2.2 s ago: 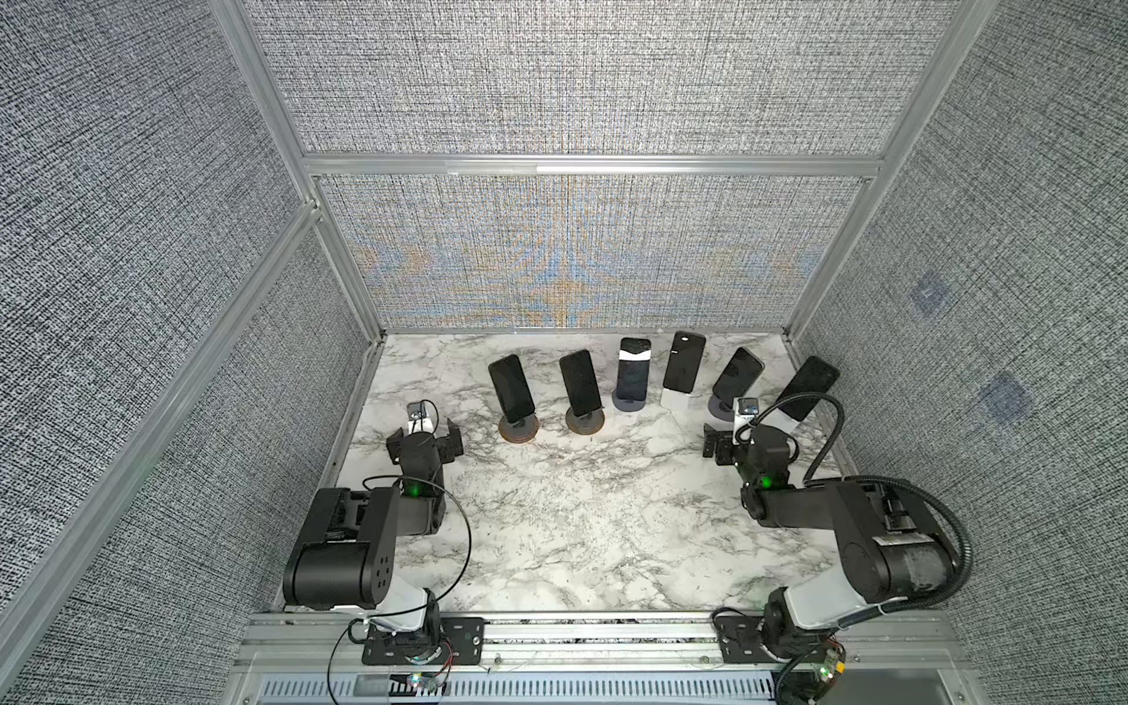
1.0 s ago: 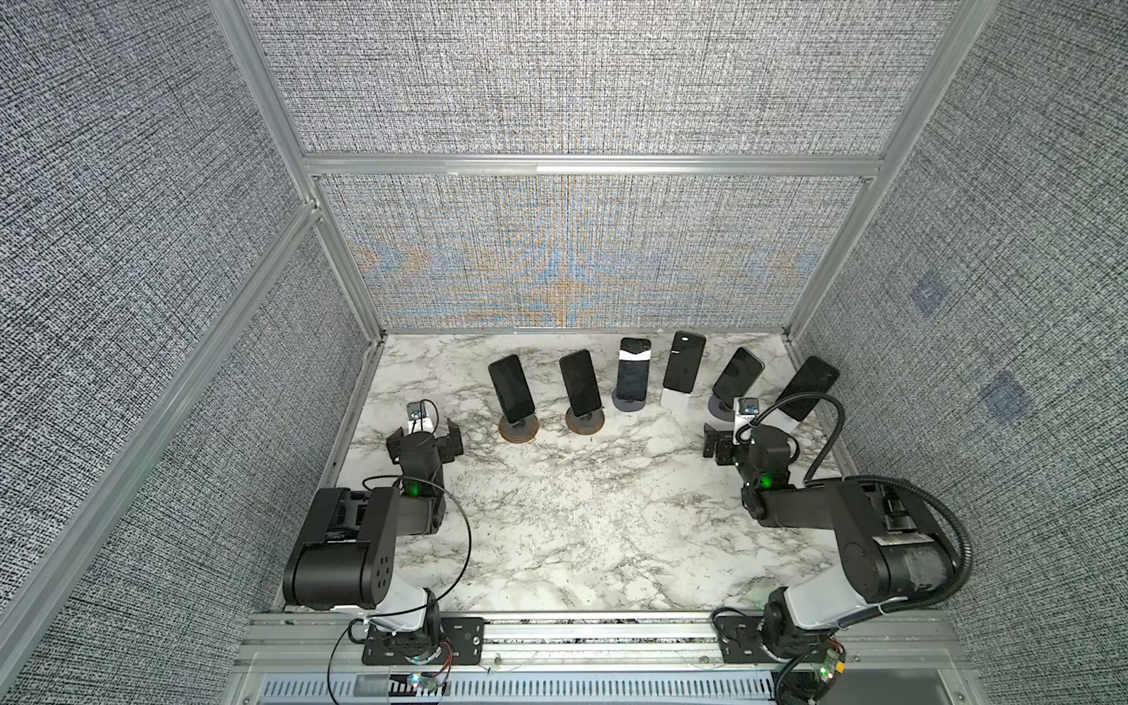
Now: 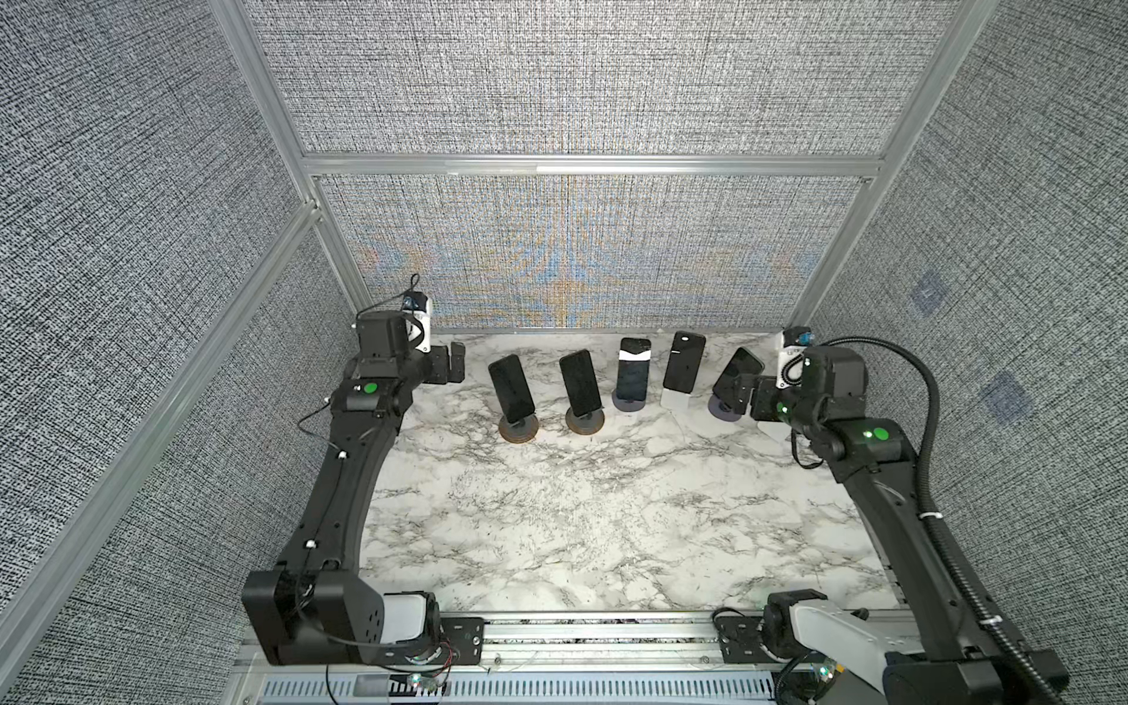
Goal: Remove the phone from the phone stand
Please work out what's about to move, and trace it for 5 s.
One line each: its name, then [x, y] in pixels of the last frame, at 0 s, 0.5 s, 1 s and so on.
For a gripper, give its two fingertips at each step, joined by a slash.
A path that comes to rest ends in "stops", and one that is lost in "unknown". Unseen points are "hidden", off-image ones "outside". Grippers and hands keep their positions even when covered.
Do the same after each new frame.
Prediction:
black phone: [511, 388] [511, 388] [511, 388] [513, 386] [508, 358] [541, 398] [565, 425] [575, 430] [575, 430] [631, 439] [688, 449]
robot's left gripper: [413, 346]/[462, 349] [477, 341]/[505, 345] [492, 366]/[511, 366] [499, 368]/[503, 368] [493, 347]/[495, 347] [519, 383]/[521, 383] [550, 413]/[552, 412] [556, 411]/[557, 410] [556, 411]/[557, 410] [549, 406]/[565, 395] [511, 388]/[538, 381]
robot's right gripper: [733, 382]/[784, 386] [715, 413]/[760, 413] [710, 423]/[755, 422] [709, 422]/[754, 421] [706, 423]/[750, 421] [641, 435]/[671, 419] [574, 449]/[607, 419] [566, 453]/[594, 428] [574, 448]/[592, 433] [585, 440]/[605, 425] [686, 465]/[712, 458]

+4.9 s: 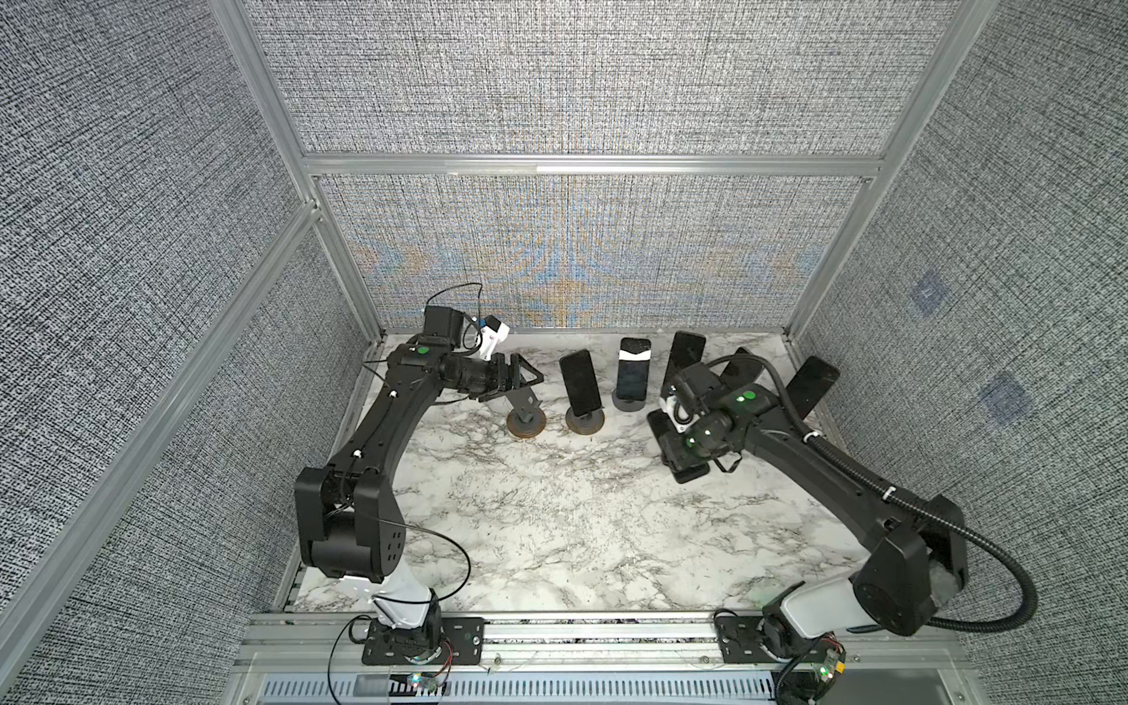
black phone: [677, 446] [721, 457] [714, 462] stops
robot's left gripper: [517, 387]/[542, 379] [494, 399]/[525, 397] [487, 399]/[519, 398] [485, 399]/[516, 399] stops
robot's right gripper: [666, 459]/[691, 450] [710, 470]/[736, 467] [702, 474]/[725, 472] [702, 477]/[726, 475] [697, 474]/[736, 472] [734, 433]/[780, 438] [783, 394]/[836, 414] [785, 389]/[824, 413] stops

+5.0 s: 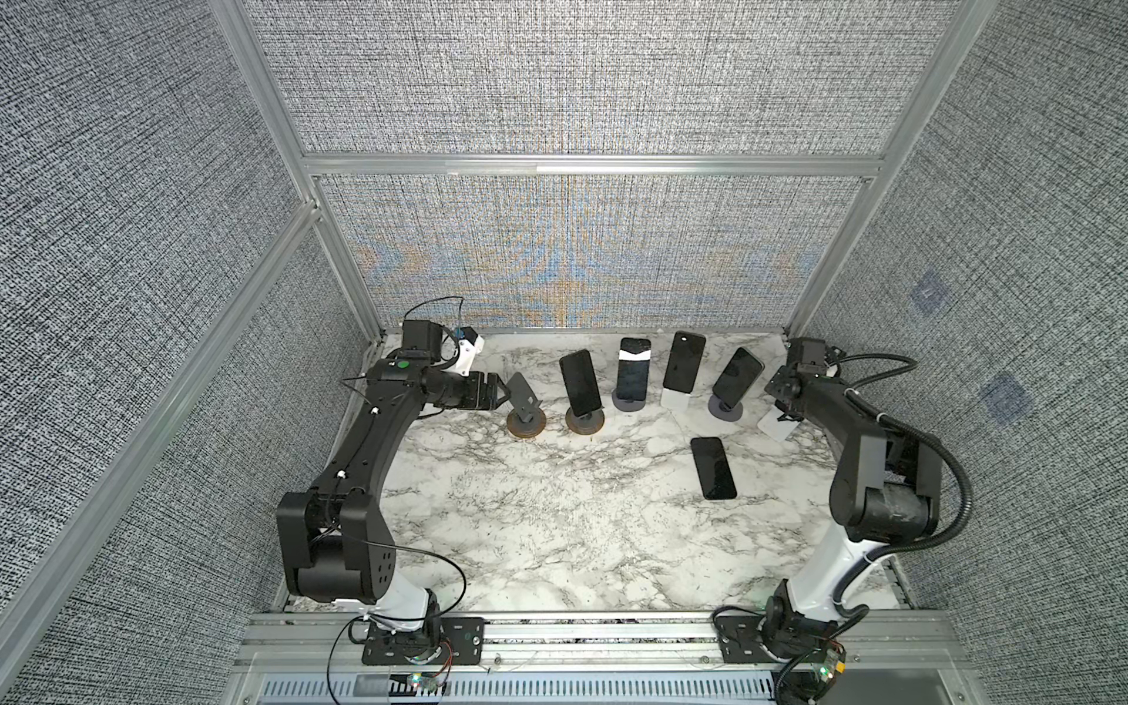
black phone: hidden hidden hidden hidden [760, 465] [760, 465] [760, 465] [760, 465] [762, 467] [766, 474] [729, 476]
robot's right gripper: [787, 387]/[824, 411] [791, 388]/[820, 407] [795, 390]/[821, 406] [801, 390]/[827, 407] [781, 402]/[819, 428] [754, 451]/[790, 484] [740, 462]/[774, 492] [738, 461]/[768, 488] [741, 466]/[764, 486] [744, 474]/[768, 492] [710, 482]/[736, 494]

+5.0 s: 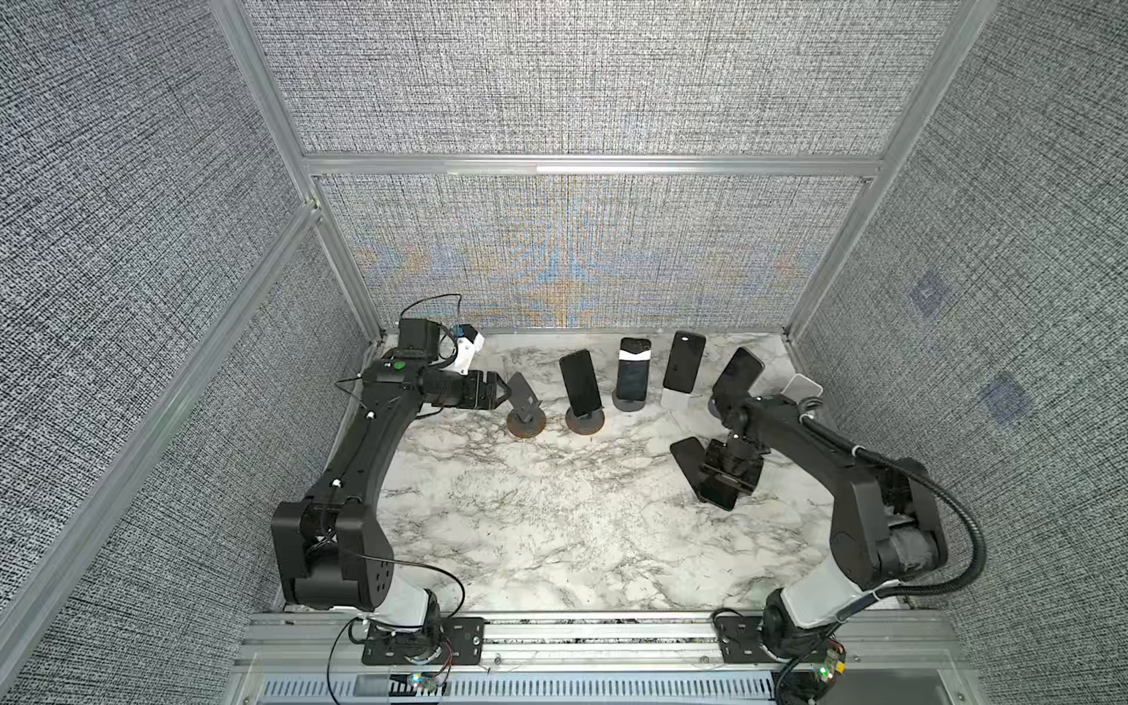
black phone: [700, 469] [700, 469] [700, 469] [705, 469] [724, 467] stops
black phone: [726, 476] [677, 466] [670, 481] [675, 481] [691, 475] stops
robot's left gripper: [478, 392]/[510, 393] [478, 391]/[510, 393] [478, 391]/[510, 393] [478, 392]/[510, 393] [477, 392]/[509, 393] [477, 393]/[509, 394] [477, 393]/[509, 394] [477, 393]/[509, 394] [477, 393]/[509, 394] [478, 394]/[510, 395] [506, 387]/[532, 391]
robot's right gripper: [706, 480]/[732, 492] [649, 473]/[675, 474] [658, 497]/[684, 493] [664, 495]/[688, 490] [680, 487]/[706, 486] [679, 480]/[707, 478] [679, 478]/[711, 474] [658, 470]/[678, 468] [666, 477]/[685, 477] [658, 462]/[677, 462] [643, 437]/[665, 437]

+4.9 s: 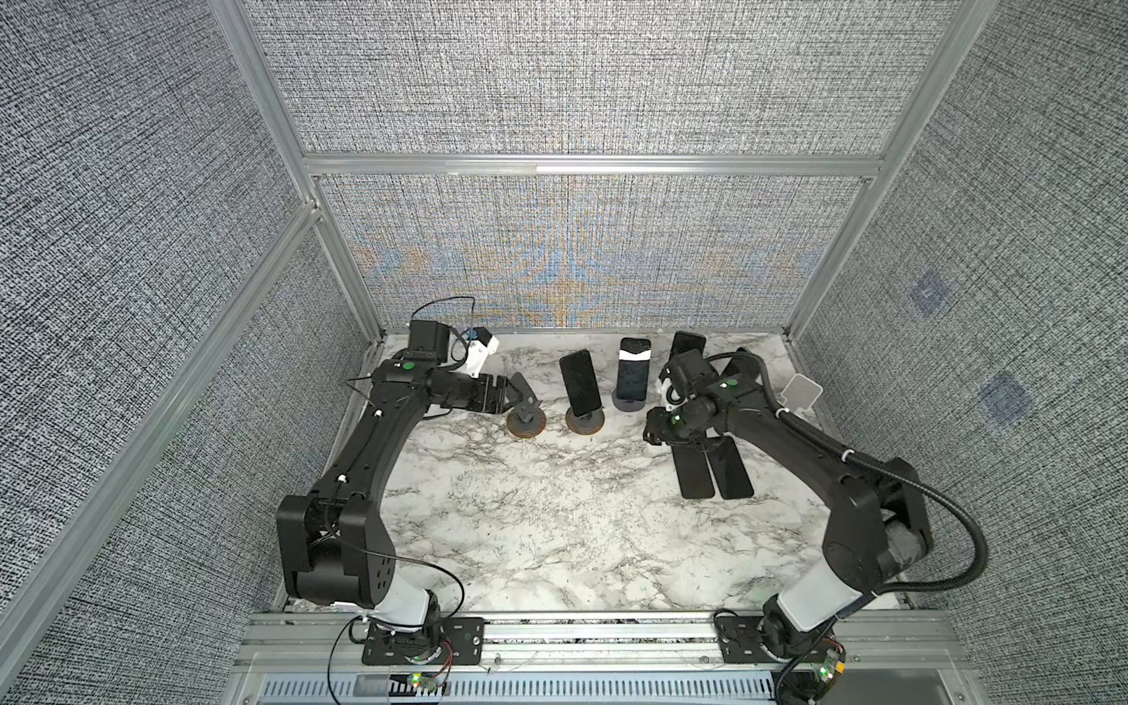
black phone: [580, 382] [580, 382] [580, 382] [582, 382] [580, 368] [573, 406] [578, 423] stops
robot's left gripper: [494, 395]/[522, 398] [537, 358]/[555, 361] [557, 356]/[570, 357] [568, 363]/[571, 363] [566, 353]/[567, 354] [554, 382]/[555, 381] [559, 400]/[561, 400] stops
robot's right gripper: [644, 438]/[667, 438] [650, 442]/[672, 440] [657, 458]/[686, 453] [658, 459]/[687, 455] [657, 454]/[686, 449] [611, 433]/[646, 421] [559, 442]/[597, 427] [566, 439]/[594, 428] stops

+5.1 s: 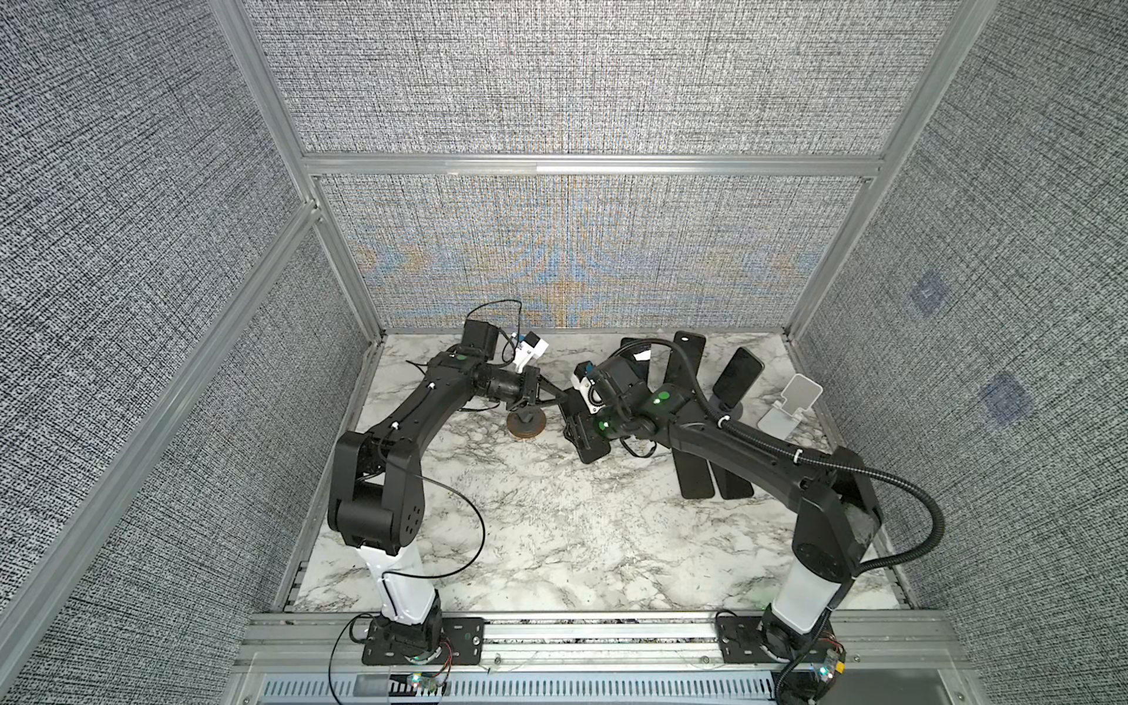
black phone: [585, 425] [620, 434] [657, 459] [656, 466] [656, 471] [656, 472] [657, 472] [660, 472] stops
robot's right gripper: [568, 432]/[594, 423] [604, 439]/[632, 435] [641, 464]/[669, 464] [641, 474]/[668, 473] [638, 475]/[672, 475] [633, 471]/[658, 469] [624, 472]/[636, 471] [632, 473]/[641, 473] [636, 473]/[645, 473] [629, 433]/[658, 430] [741, 381]/[764, 386]

